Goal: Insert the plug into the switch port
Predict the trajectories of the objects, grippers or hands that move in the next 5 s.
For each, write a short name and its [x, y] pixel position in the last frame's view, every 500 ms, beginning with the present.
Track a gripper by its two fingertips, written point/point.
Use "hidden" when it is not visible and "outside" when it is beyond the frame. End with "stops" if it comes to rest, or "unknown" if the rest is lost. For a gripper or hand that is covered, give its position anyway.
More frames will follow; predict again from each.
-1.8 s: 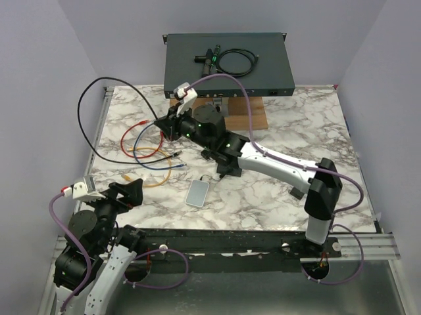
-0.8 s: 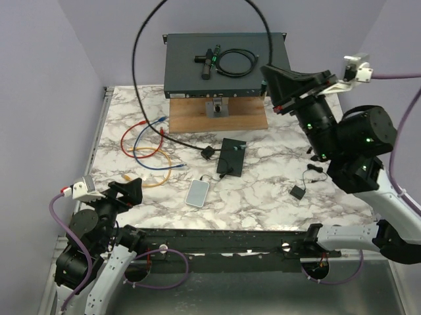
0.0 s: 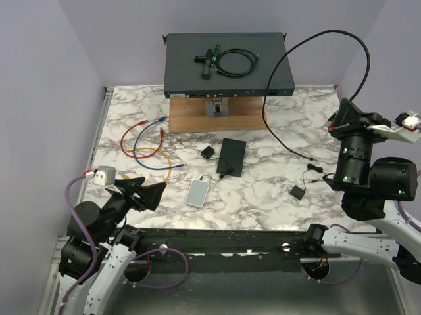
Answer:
black ethernet cable: [311, 85] [323, 107] [333, 122] [306, 124] [276, 127] [264, 129] [259, 131] stops
robot's left gripper: [145, 177]/[165, 182] [165, 173]/[182, 181] [168, 171]/[184, 179] [180, 169]/[193, 177] [197, 166]/[205, 172] [215, 165]/[219, 169] [228, 165]/[230, 166] [236, 167]/[237, 169] [238, 168]/[238, 169] [238, 168]/[238, 168] [234, 173]/[234, 173]
robot's right gripper: [346, 98]/[346, 98] [343, 126]/[343, 126] [373, 128]/[373, 128] [303, 133]/[303, 133] [273, 144]/[273, 144] [252, 147]/[252, 147] [245, 147]/[245, 147] [242, 146]/[242, 146] [240, 147]/[240, 147] [239, 146]/[240, 146] [250, 152]/[256, 149]

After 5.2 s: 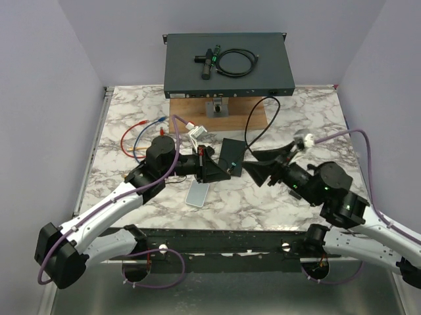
black ethernet cable: [258, 135] [255, 144] [257, 154] [255, 158] [252, 163] [249, 167] [250, 167] [251, 168] [255, 171] [258, 178] [263, 179]
black power adapter with cord: [298, 192] [298, 192] [298, 192] [298, 192] [298, 192] [298, 192] [298, 192] [298, 192] [298, 192] [303, 198] [307, 204]
robot's left gripper: [230, 175]/[231, 175] [215, 193]/[215, 193] [206, 205]/[206, 205] [206, 212]/[206, 212] [204, 217]/[204, 217] [203, 221]/[203, 221] [203, 223]/[203, 223] [203, 223]/[204, 225] [193, 199]/[204, 208] [182, 183]/[199, 184] [177, 186]/[191, 183]
robot's right gripper: [241, 161]/[250, 153] [231, 178]/[239, 161] [222, 205]/[221, 184] [217, 214]/[213, 199] [213, 217]/[210, 208] [211, 216]/[208, 210] [209, 217]/[207, 213] [208, 216]/[208, 216] [215, 212]/[215, 212] [224, 206]/[224, 206] [222, 206]/[222, 206]

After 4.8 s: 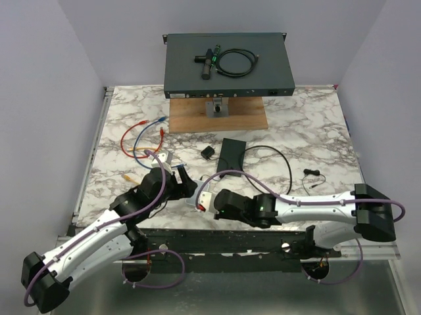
robot's left gripper: [179, 185]/[196, 184] [177, 188]/[187, 185] [184, 192]/[192, 190] [187, 193]/[192, 192] [187, 195]/[191, 194] [188, 194]/[191, 193] [188, 193]/[191, 192] [189, 192]/[191, 192] [190, 191]/[191, 191] [191, 190]/[192, 190] [195, 193]/[196, 193]
robot's right gripper: [224, 204]/[224, 204] [219, 207]/[219, 207] [213, 205]/[213, 205] [211, 206]/[211, 206] [211, 206]/[211, 206] [211, 207]/[211, 207] [211, 206]/[211, 206] [211, 206]/[211, 206] [209, 207]/[209, 207] [210, 205]/[210, 205] [214, 205]/[214, 205]

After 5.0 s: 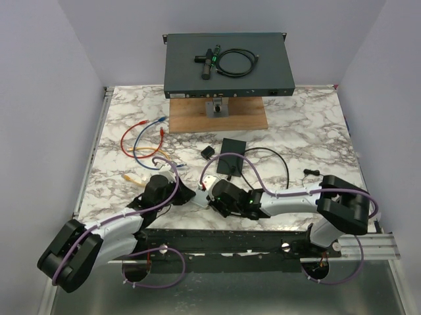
robot's left gripper: [195, 193]/[196, 193] [196, 194]/[197, 194] [195, 192]/[195, 192] [194, 199]/[195, 199] [187, 203]/[198, 201] [179, 195]/[193, 193] [169, 188]/[188, 186] [156, 187]/[175, 184] [153, 186]/[171, 183] stops
robot's right gripper: [214, 205]/[214, 205] [215, 205]/[215, 205] [214, 201]/[214, 201] [217, 205]/[217, 205] [217, 207]/[217, 207] [218, 212]/[220, 204] [207, 191]/[212, 177] [189, 177]/[195, 161] [182, 174]/[186, 161] [183, 166]/[184, 164] [185, 167]/[185, 167]

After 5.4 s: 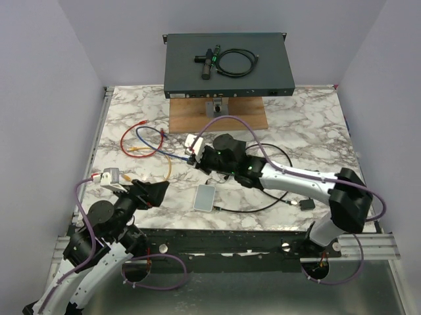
blue ethernet cable: [159, 142] [168, 152] [172, 159] [176, 166] [174, 170] [170, 163] [175, 167] [181, 172] [184, 179] [186, 187] [193, 191]
robot's left gripper: [150, 183]/[167, 182] [167, 175]/[180, 182] [182, 170]/[193, 179] [185, 169]/[196, 176] [188, 170]/[193, 173] [190, 168]/[191, 168] [191, 172]/[192, 172] [195, 181]/[195, 181] [190, 190]/[190, 191] [191, 199]/[192, 199] [195, 206]/[195, 207]
robot's right gripper: [188, 161]/[188, 161] [209, 170]/[209, 170] [207, 185]/[207, 185] [205, 189]/[205, 189] [204, 196]/[204, 196] [202, 205]/[202, 191] [211, 198]/[211, 180] [197, 233]/[188, 216] [194, 231]/[181, 221] [193, 223]/[178, 217] [183, 220]/[176, 219]

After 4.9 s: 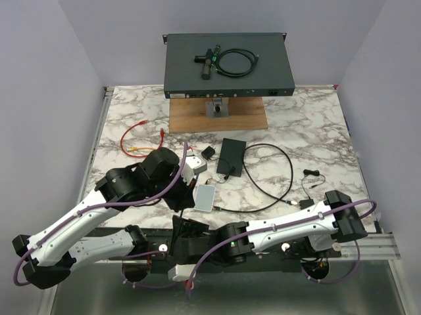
blue ethernet cable: [189, 192] [209, 189] [229, 187] [251, 177] [272, 158] [245, 163] [242, 169] [241, 172] stops
robot's left gripper: [194, 205]/[195, 205] [198, 208]/[198, 210] [193, 189]/[204, 203] [184, 166]/[204, 185] [188, 173]/[207, 185] [184, 177]/[199, 182] [194, 188]/[204, 192] [197, 187]/[203, 189] [199, 186]/[202, 186] [199, 188]/[201, 187] [199, 189]/[200, 189]
robot's right gripper: [186, 221]/[174, 218] [177, 218]/[177, 218] [197, 206]/[197, 206] [241, 162]/[241, 162] [253, 141]/[253, 141] [228, 168]/[228, 168] [220, 183]/[220, 183] [214, 186]/[214, 186] [210, 189]/[210, 189] stops

